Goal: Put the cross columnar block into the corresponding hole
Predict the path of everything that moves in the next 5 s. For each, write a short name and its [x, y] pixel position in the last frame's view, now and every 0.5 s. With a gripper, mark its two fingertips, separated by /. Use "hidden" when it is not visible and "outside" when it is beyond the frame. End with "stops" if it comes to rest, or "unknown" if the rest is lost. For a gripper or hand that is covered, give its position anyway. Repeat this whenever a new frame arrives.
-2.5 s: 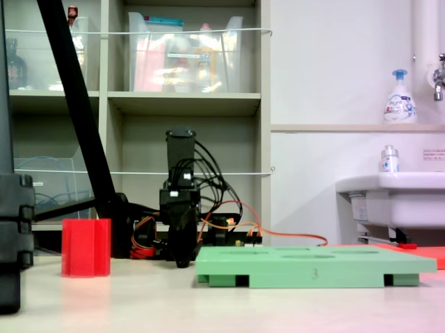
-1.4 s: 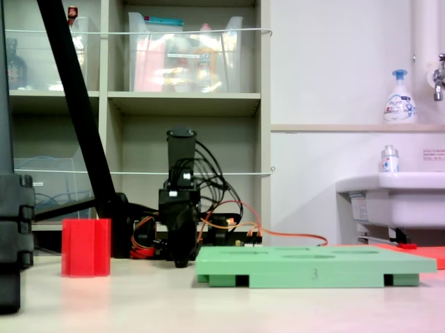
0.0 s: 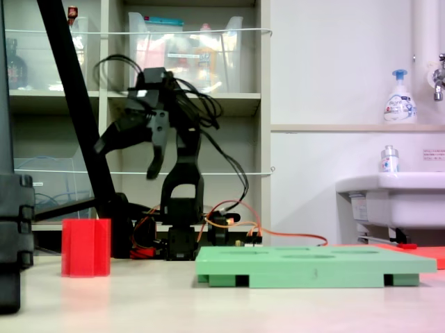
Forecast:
red cross-shaped block: [86, 248] [86, 248] [86, 248] [90, 246] [111, 231] [133, 216] [197, 211] [228, 212] [230, 212] [237, 218] [245, 222]
black robot gripper: [97, 152]/[151, 178] [58, 169]/[131, 205] [36, 218]/[117, 243] [58, 234]/[118, 239] [82, 219]/[140, 225] [107, 204]/[163, 210] [175, 199]/[228, 207] [204, 202]/[257, 207] [206, 202]/[260, 206] [212, 208]/[267, 212] [220, 212]/[275, 216]

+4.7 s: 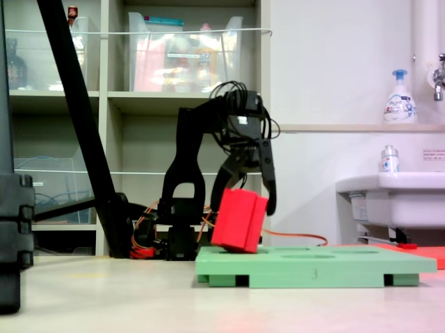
red cross-shaped block: [239, 221] [246, 222] [249, 224] [248, 229] [248, 234] [245, 241] [242, 246] stops
black robot gripper: [215, 210]/[270, 214] [221, 213]/[276, 217] [225, 216]/[279, 221] [223, 221]/[278, 225] [222, 225]/[277, 230] [205, 213]/[272, 230] [191, 150]/[261, 188] [174, 83]/[218, 136] [150, 149]/[168, 189] [168, 262]/[169, 266] [170, 262]/[171, 266]

